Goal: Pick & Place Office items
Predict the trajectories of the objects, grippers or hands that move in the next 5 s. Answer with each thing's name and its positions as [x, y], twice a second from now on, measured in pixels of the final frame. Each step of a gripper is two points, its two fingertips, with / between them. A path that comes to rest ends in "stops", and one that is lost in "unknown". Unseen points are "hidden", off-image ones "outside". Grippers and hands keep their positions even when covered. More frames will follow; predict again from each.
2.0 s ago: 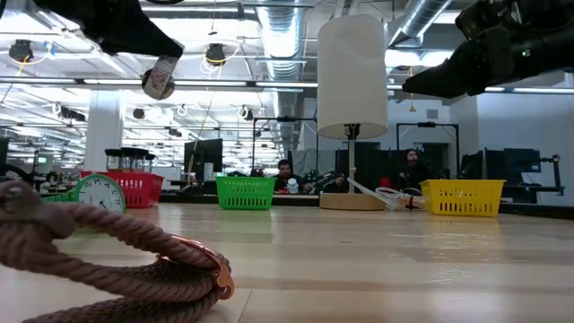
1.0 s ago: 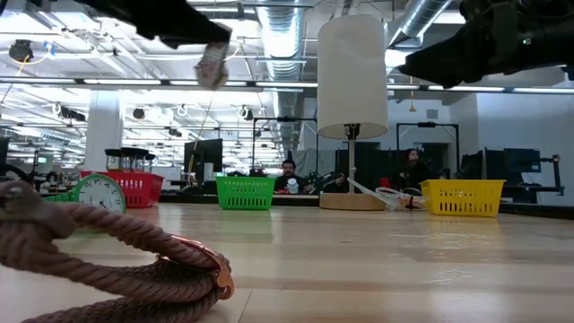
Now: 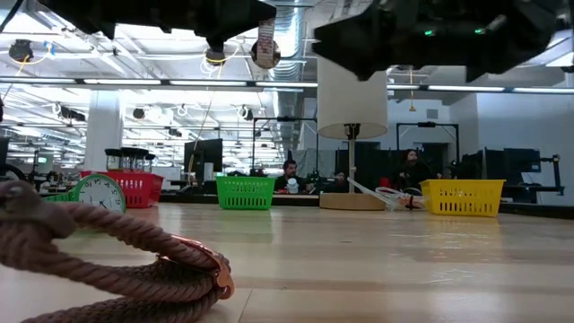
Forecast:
gold watch with patterned strap: [265, 46] [265, 48] [265, 49] [265, 50] [266, 53] [285, 74] [322, 90] [385, 130] [441, 158] [447, 172] [452, 187]
robot's left gripper: [275, 13]/[275, 12] [275, 14]/[275, 13] [275, 15]/[275, 13] [275, 18]/[275, 17] [274, 21]/[275, 16] [271, 44]/[273, 33] [269, 48]/[273, 35] [268, 55]/[271, 42] stops
robot's right gripper: [313, 35]/[311, 48] [263, 37]/[265, 50] [260, 35]/[262, 46] [261, 40]/[261, 43] [261, 45]/[261, 46] [278, 46]/[278, 46] [309, 66]/[309, 66] [365, 114]/[365, 113] [419, 150]/[420, 150] [437, 178]/[438, 177] [446, 193]/[448, 191]

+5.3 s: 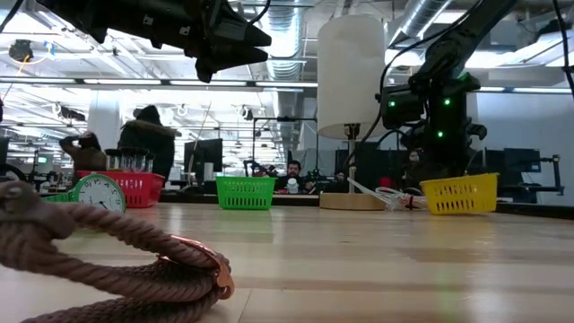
robot's left gripper: [268, 55]/[271, 42] [268, 55]/[271, 42] [268, 55]/[271, 42] [268, 55]/[271, 42] [268, 55]/[271, 42] [268, 55]/[271, 42] [270, 50]/[271, 35] [256, 30]/[249, 6] [189, 48]/[164, 19] [147, 86]/[119, 57] [97, 130]/[69, 109]
robot's right gripper: [448, 190]/[452, 185] [447, 184]/[452, 179] [449, 187]/[454, 184] [452, 191]/[456, 190] [436, 184]/[439, 187] [425, 175]/[426, 180] [356, 116]/[352, 120] [303, 91]/[301, 95] stops

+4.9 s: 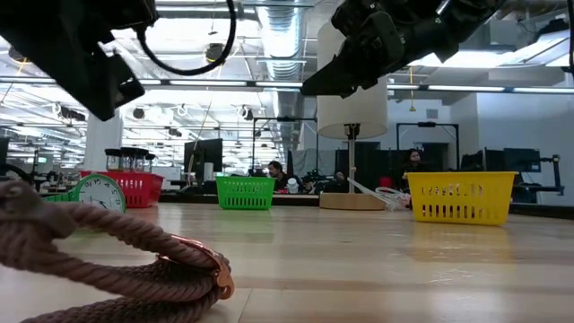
green watch: [86, 201] [86, 201] [84, 200] [95, 165] [162, 111] [224, 35] [248, 16] [247, 13] [246, 9] stops
robot's left gripper: [108, 116]/[82, 93] [61, 184]/[23, 171] [44, 235]/[5, 234] [98, 156]/[96, 156] [171, 98]/[171, 98] [231, 20]/[231, 19] outside outside outside outside outside
robot's right gripper: [303, 87]/[301, 92] [304, 88]/[301, 92] [304, 88]/[301, 92] [304, 88]/[301, 92] [302, 85]/[300, 90] [289, 53]/[288, 60] [284, 20]/[282, 28] outside/[281, 5] outside [242, 5]/[244, 14] [233, 1]/[235, 9]

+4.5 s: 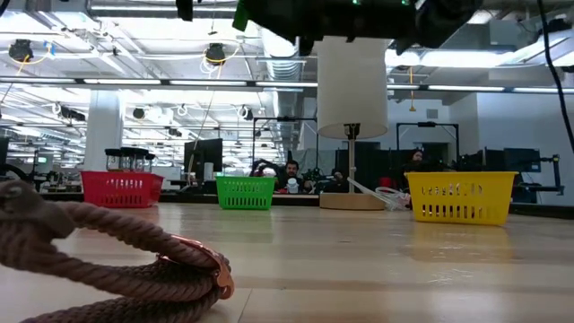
green watch: [246, 5] [245, 5] [252, 18] [264, 38] [326, 78] [386, 117] [436, 135] [432, 150] [435, 171] [442, 189] [443, 192]
robot's left gripper: outside outside outside outside outside outside outside outside outside [251, 1]/outside [251, 3]/outside
robot's right gripper: [242, 5]/[244, 14] [233, 1]/[235, 9] [233, 8]/[234, 9] [252, 19]/[252, 19] [306, 59]/[306, 59] [367, 109]/[367, 109] [416, 134]/[416, 134] [415, 150]/[415, 149] [425, 175]/[426, 174] [447, 194]/[446, 193] [425, 160]/[425, 160]

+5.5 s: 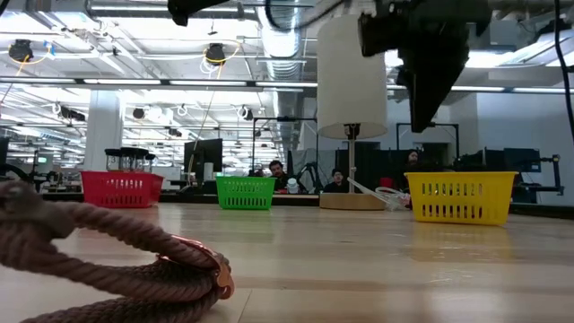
watch with brown braided strap: [103, 262] [103, 262] [103, 262] [103, 262] [103, 262] [103, 262] [103, 262] [101, 262] [98, 265] [129, 269] [266, 180]
robot's right gripper: [419, 132]/[416, 134] [364, 56]/[357, 66] outside outside/[199, 7] [200, 10]/[120, 90] [140, 52]/[74, 109] [93, 54]/[60, 122] [73, 251]/[59, 225] [171, 315]/[148, 294] outside/[180, 304] [310, 87]/[287, 97]

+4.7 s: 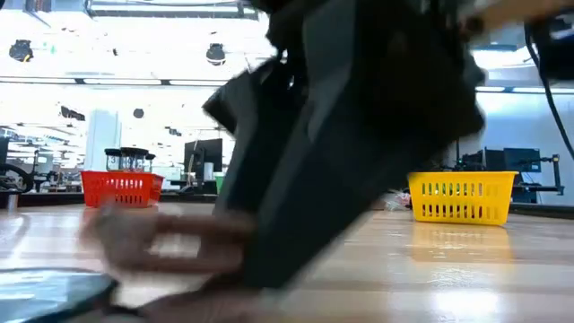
watch with brown braided strap: [139, 271] [330, 135] [378, 99] [415, 77] [437, 87] [449, 113] [461, 139] [473, 165] [470, 174] [466, 181] [462, 189]
robot's right gripper: [261, 277]/[229, 267] [329, 44]/[309, 55] [368, 29]/[354, 33] [410, 27]/[401, 27] [435, 41]/[429, 41] [444, 62]/[438, 61] [467, 114]/[461, 109] [461, 136]/[456, 130] [443, 153]/[441, 147] [448, 159]/[447, 154] [442, 163]/[442, 152]

